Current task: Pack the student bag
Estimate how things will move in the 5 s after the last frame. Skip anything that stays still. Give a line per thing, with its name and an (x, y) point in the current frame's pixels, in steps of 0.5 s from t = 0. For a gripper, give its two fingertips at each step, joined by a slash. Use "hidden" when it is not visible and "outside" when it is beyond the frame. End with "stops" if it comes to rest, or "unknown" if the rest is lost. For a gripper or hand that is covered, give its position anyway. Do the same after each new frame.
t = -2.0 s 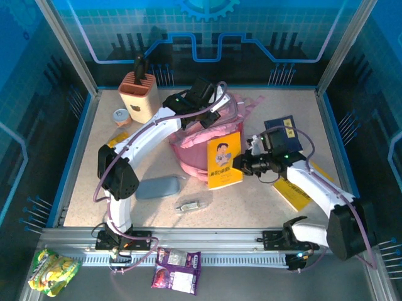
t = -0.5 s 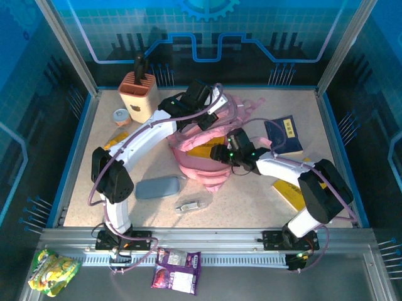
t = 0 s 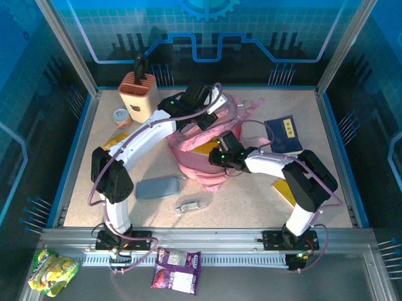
dark blue book: (283, 135) (283, 135) (283, 135) (283, 135) (283, 135) (283, 135) (283, 139) (283, 147) (283, 151) (283, 151) (276, 153)
robot's left gripper: (211, 116)/(211, 116) (209, 116)/(209, 116) (207, 127)/(207, 127) (212, 142)/(224, 147) (223, 153)/(237, 151) (236, 156)/(249, 153) (238, 156)/(251, 152) (238, 160)/(251, 157) (245, 160)/(259, 157) (243, 161)/(257, 159) (238, 165)/(253, 163)
robot's right gripper: (212, 158)/(214, 158) (219, 145)/(223, 146) (232, 150)/(241, 152) (263, 149)/(277, 156) (280, 130)/(294, 140) (285, 127)/(299, 138) (282, 133)/(295, 144) (271, 152)/(286, 164) (279, 150)/(295, 161) (277, 155)/(293, 163) (268, 163)/(280, 168)

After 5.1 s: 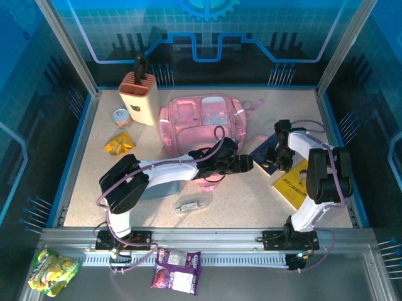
dark blue book: (274, 154) (273, 159) (272, 159) (271, 159) (267, 161) (264, 162) (264, 162) (262, 161) (260, 159) (260, 156) (262, 150)
robot's left gripper: (236, 167)/(250, 165) (247, 162)/(261, 161) (251, 162)/(264, 162) (248, 161)/(260, 160) (240, 173)/(250, 172) (235, 178)/(245, 177) (243, 168)/(252, 167) stops
robot's right gripper: (267, 167)/(279, 170) (273, 168)/(285, 173) (271, 161)/(284, 169) (270, 160)/(282, 168) (265, 165)/(277, 173) (264, 171)/(277, 178) (268, 166)/(278, 173) (265, 167)/(275, 174) (265, 158)/(273, 164) (268, 159)/(271, 162) (270, 160)/(270, 160)

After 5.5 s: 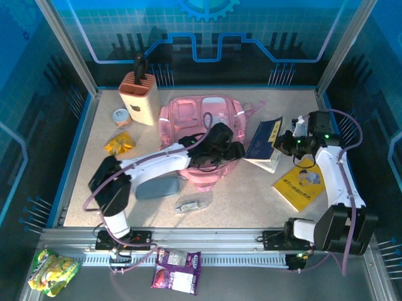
dark blue book: (264, 144) (238, 140) (214, 141) (206, 139) (213, 136) (221, 132) (222, 131) (238, 131) (256, 140) (258, 145) (258, 145)
robot's left gripper: (227, 158)/(241, 153) (206, 152)/(220, 143) (201, 148)/(208, 141) (200, 144)/(200, 143) (202, 145)/(203, 144) (216, 138)/(217, 137) (214, 137)/(215, 137) (201, 147)/(211, 147) (199, 158)/(209, 164) (211, 164)/(219, 170) (213, 163)/(218, 167)
robot's right gripper: (273, 145)/(274, 145) (248, 143)/(248, 143) (226, 146)/(227, 146) (223, 145)/(225, 146) (222, 146)/(231, 153) (227, 144)/(231, 150) (233, 146)/(233, 146) (243, 146)/(244, 147) (263, 155)/(264, 156) (264, 160)/(265, 160) (263, 161)/(264, 161)

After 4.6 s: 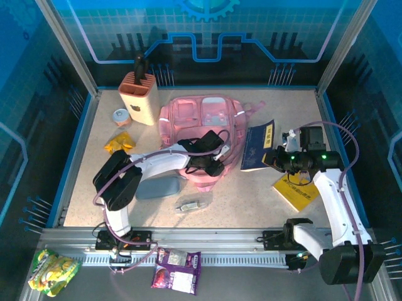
pink backpack: (202, 138) (202, 138) (202, 138) (203, 138) (204, 139) (206, 142) (207, 144) stops
dark blue book: (258, 145) (257, 145) (257, 146) (257, 147) (254, 150) (234, 151) (218, 145) (211, 137) (211, 137) (208, 131) hidden
robot's left gripper: (213, 164)/(219, 169) (213, 163)/(218, 167) (212, 162)/(217, 165) (215, 164)/(215, 164) (219, 149)/(219, 149) (223, 129)/(223, 129) (222, 126)/(222, 126) (222, 123)/(223, 123) (222, 122)/(222, 123) (219, 124)/(219, 124) (216, 138)/(216, 138)
robot's right gripper: (264, 160)/(265, 161) (263, 160)/(264, 161) (263, 160)/(264, 160) (263, 160)/(264, 161) (263, 167)/(265, 168) (244, 173)/(245, 174) (223, 159)/(224, 159) (217, 147)/(227, 151) (224, 161)/(227, 161) (215, 152)/(219, 153) (233, 159)/(245, 160)

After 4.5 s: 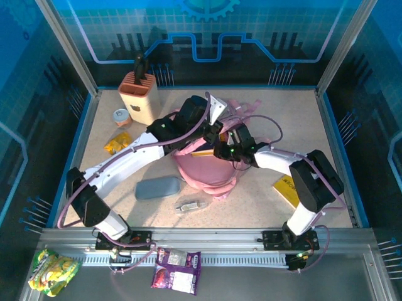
yellow book with crouching figure: (303, 184) (303, 184) (303, 184) (303, 184) (303, 184) (302, 181) (288, 179) (275, 178) (274, 178) (270, 177) (269, 177)
robot's left gripper: (219, 124)/(220, 124) (216, 137)/(216, 137) (221, 158)/(227, 162) (243, 171)/(253, 174) (264, 178)/(274, 179) (276, 181)/(285, 181) (265, 191)/(275, 192) (248, 196)/(258, 196) (256, 182)/(267, 181) (248, 180)/(258, 179) (247, 182)/(258, 180)
robot's right gripper: (215, 152)/(219, 153) (232, 159)/(244, 160) (258, 164)/(277, 171) (282, 163)/(302, 175) (304, 173)/(318, 192) (302, 175)/(314, 194) (284, 165)/(298, 182) (271, 168)/(287, 182) (278, 171)/(293, 186) (270, 175)/(285, 188) (269, 177)/(284, 191)

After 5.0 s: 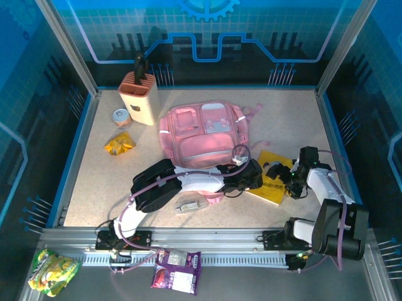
yellow book with crouching figure: (269, 177) (269, 176) (269, 175) (269, 173) (267, 165) (246, 149) (227, 143) stops
robot's left gripper: (247, 182)/(258, 180) (247, 182)/(257, 181) (247, 182)/(257, 181) (247, 182)/(258, 181) (233, 171)/(249, 169) (211, 161)/(225, 156) (213, 152)/(220, 149) (214, 149)/(215, 149) stops
robot's right gripper: (269, 177)/(284, 191) (271, 176)/(283, 186) (274, 177)/(280, 182) (276, 177)/(277, 177) (279, 166)/(279, 167) (256, 155)/(257, 156) (238, 150)/(239, 150) (237, 148)/(239, 150) (234, 151)/(244, 158) (231, 149)/(236, 153) (236, 153)/(236, 154)

